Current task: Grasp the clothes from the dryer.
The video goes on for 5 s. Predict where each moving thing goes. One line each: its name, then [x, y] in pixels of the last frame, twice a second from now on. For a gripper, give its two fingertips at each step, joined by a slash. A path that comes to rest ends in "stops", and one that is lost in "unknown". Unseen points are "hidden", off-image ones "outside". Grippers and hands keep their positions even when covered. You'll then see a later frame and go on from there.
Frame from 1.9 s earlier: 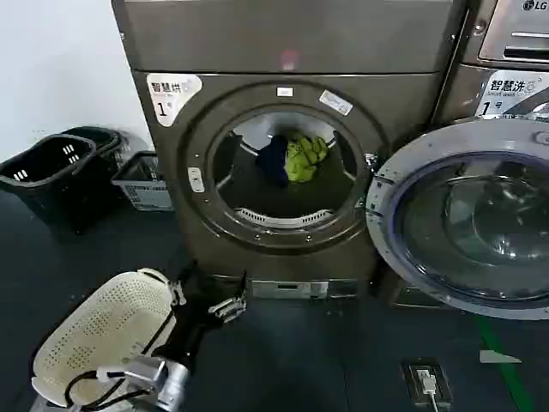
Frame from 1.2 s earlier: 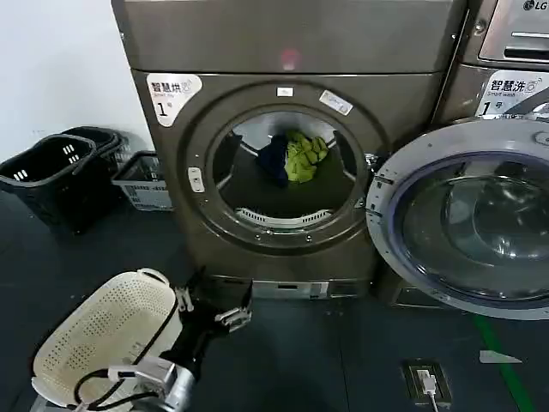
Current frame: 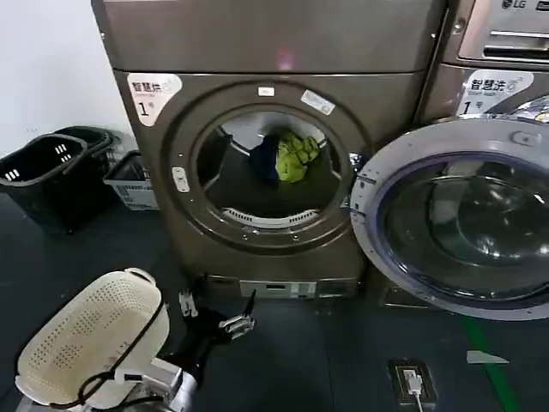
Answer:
black robot gripper: [206, 275]/[255, 290] [207, 273]/[255, 289] [206, 271]/[254, 287] [204, 270]/[252, 287] [201, 271]/[249, 287] [198, 271]/[246, 287] [195, 274]/[242, 289] [191, 277]/[238, 291] [189, 277]/[236, 290] [188, 274]/[235, 287] [190, 272]/[237, 287]

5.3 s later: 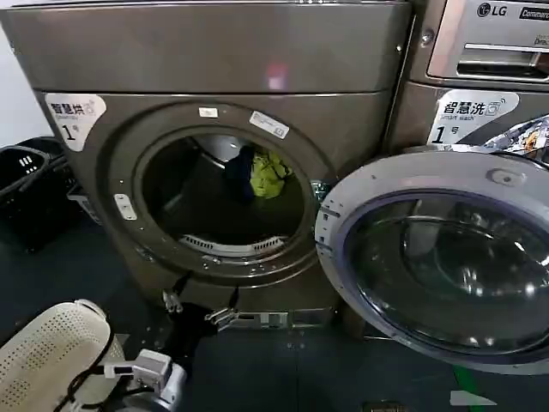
black robot gripper: [191, 271]/[238, 287] [194, 268]/[240, 284] [198, 268]/[245, 280] [200, 271]/[248, 283] [196, 275]/[246, 291] [196, 277]/[247, 297] [195, 279]/[247, 300] [193, 279]/[245, 300] [197, 274]/[246, 293] [203, 256]/[247, 271] [206, 232]/[244, 242]

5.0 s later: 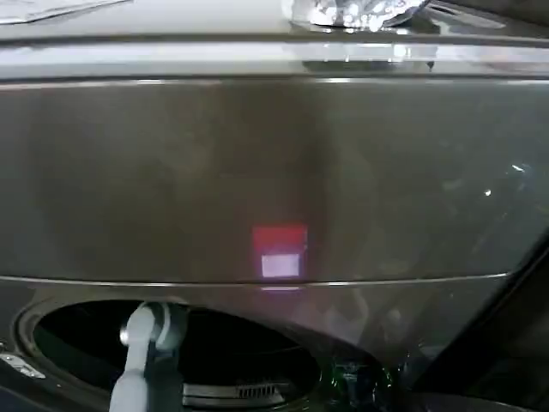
black robot gripper: [206, 232]/[244, 242] [204, 216]/[238, 225] [205, 208]/[236, 216] [210, 205]/[239, 213] [214, 206]/[242, 213] [217, 210]/[243, 217] [221, 213]/[240, 219] [225, 214]/[234, 216] [224, 209]/[230, 211] [221, 209]/[227, 210] [218, 212]/[224, 213]

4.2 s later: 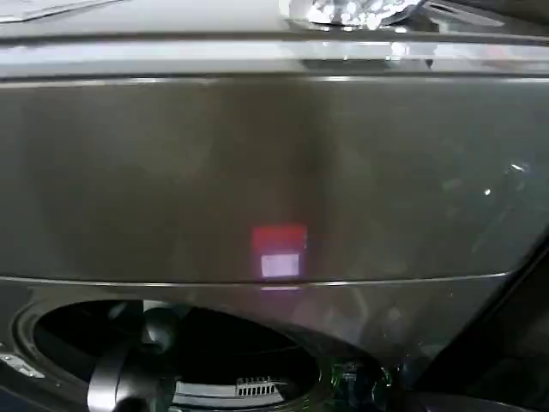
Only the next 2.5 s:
black robot gripper: [223, 207]/[229, 209] [220, 210]/[226, 212] [216, 213]/[223, 215] [212, 219]/[219, 221] [207, 239]/[214, 241] [206, 260]/[213, 262]

